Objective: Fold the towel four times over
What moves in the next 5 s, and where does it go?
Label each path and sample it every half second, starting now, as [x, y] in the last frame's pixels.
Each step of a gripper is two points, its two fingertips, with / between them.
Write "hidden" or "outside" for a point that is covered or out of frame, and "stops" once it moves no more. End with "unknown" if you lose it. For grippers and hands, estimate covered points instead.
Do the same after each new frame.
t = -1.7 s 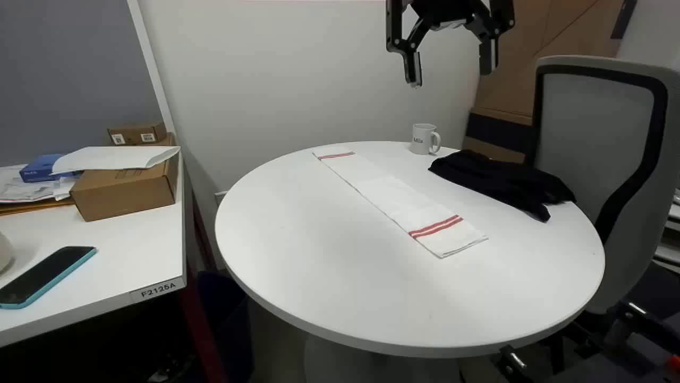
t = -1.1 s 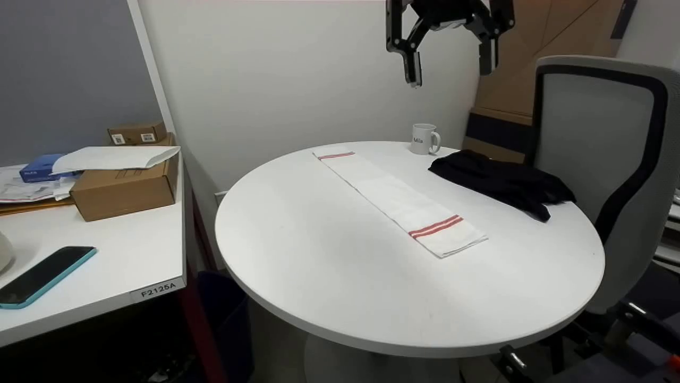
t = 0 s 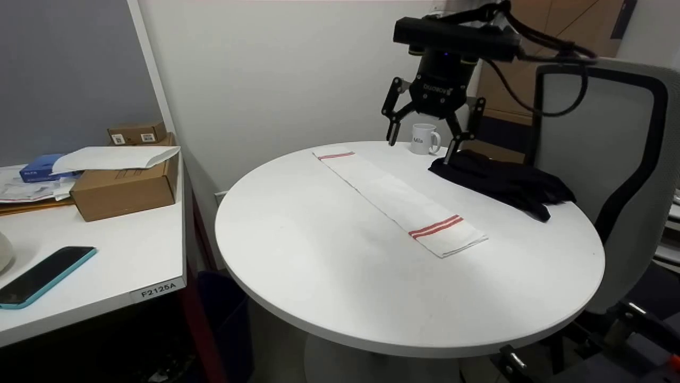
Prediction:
gripper: [444, 162]/[394, 147] [464, 177]/[424, 152] [482, 197]/[450, 168] [449, 217]/[423, 187] [455, 236]/[429, 207] [466, 256]/[438, 228] [454, 243]/[429, 215] [452, 242]/[428, 215] [458, 246]/[435, 220] stops

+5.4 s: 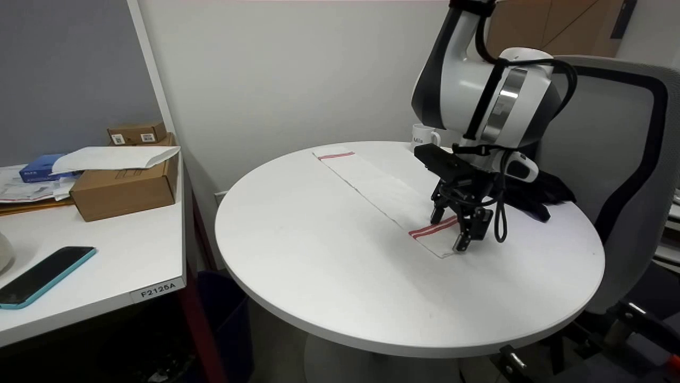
white towel with red stripes: [395, 199] [395, 199] [396, 199] [398, 200] [399, 196] [399, 182] [405, 164] [411, 139] [410, 116] [413, 104] [400, 107]
gripper: [457, 251]/[434, 225] [462, 253]/[439, 228] [466, 256]/[442, 232] [460, 252]/[446, 239] [452, 246]/[450, 245] [443, 203]/[443, 203] [444, 136]/[444, 136] [438, 75]/[438, 75] [432, 20]/[432, 20] outside outside

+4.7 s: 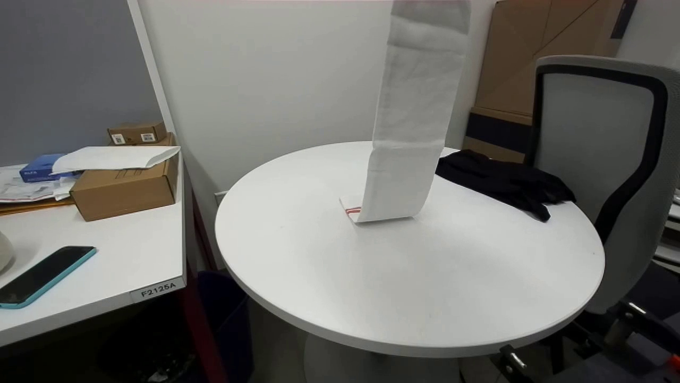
white towel with red stripes: [414, 97] [388, 115] [372, 130] [366, 143] [364, 152] [360, 166] [362, 174] [366, 174] [371, 176] [374, 182] [378, 180]
gripper: outside [389, 11]/[389, 11] [366, 41]/[366, 41] [360, 63]/[360, 63] [357, 77]/[357, 77] [352, 102]/[352, 102] [356, 121]/[356, 121] [362, 122]/[362, 122] [373, 128]/[373, 128] [381, 147]/[381, 147] [391, 147]/[391, 147]

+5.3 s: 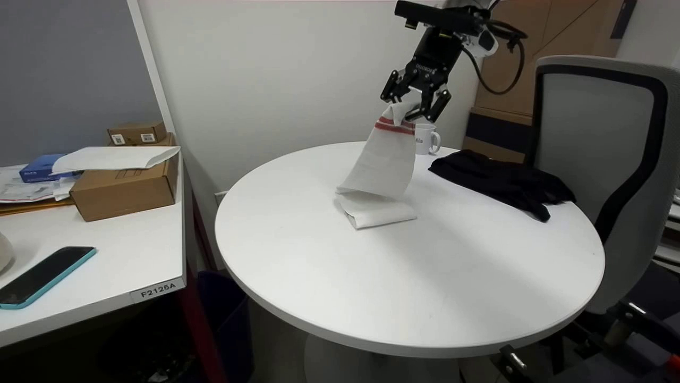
white towel with red stripes: [381, 173] [386, 164] [389, 170] [389, 188] [394, 179] [400, 167] [401, 178] [401, 188] [396, 188] [387, 191] [381, 196]
gripper: [400, 129]/[400, 129] [410, 117]/[410, 117] [412, 132]/[412, 132] [417, 166]/[417, 166] [422, 145]/[422, 145] [440, 127]/[440, 127] [437, 139]/[437, 139] [432, 162]/[432, 162] [416, 161]/[416, 161] [394, 163]/[394, 163] [376, 174]/[376, 174]

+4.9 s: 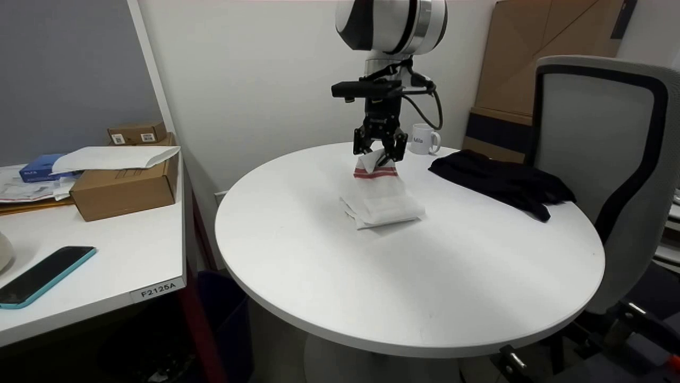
gripper: [378, 174]/[378, 174] [369, 174]/[369, 174] [363, 171]/[363, 171] [360, 181]/[360, 181] [365, 187]/[365, 187] [358, 186]/[358, 186] [362, 183]/[362, 183] [365, 163]/[365, 163] [368, 165]/[368, 165] [375, 176]/[375, 176] [361, 193]/[361, 193]

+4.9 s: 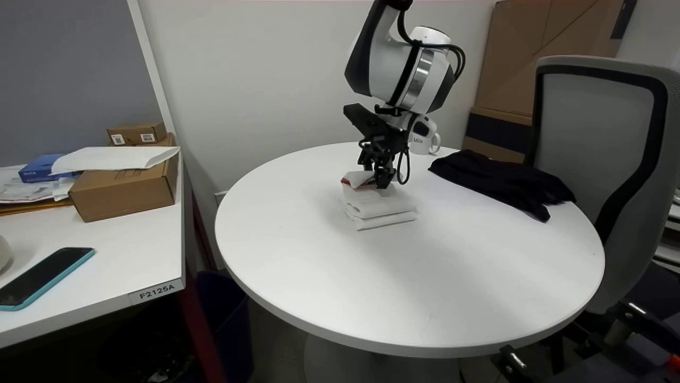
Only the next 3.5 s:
gripper: [367, 188]/[367, 188] [355, 196]/[355, 196] [365, 199]/[365, 199] [373, 215]/[372, 214] [386, 218]/[374, 205] [395, 212]/[372, 192] [407, 201]/[374, 187] [444, 153]/[402, 148]

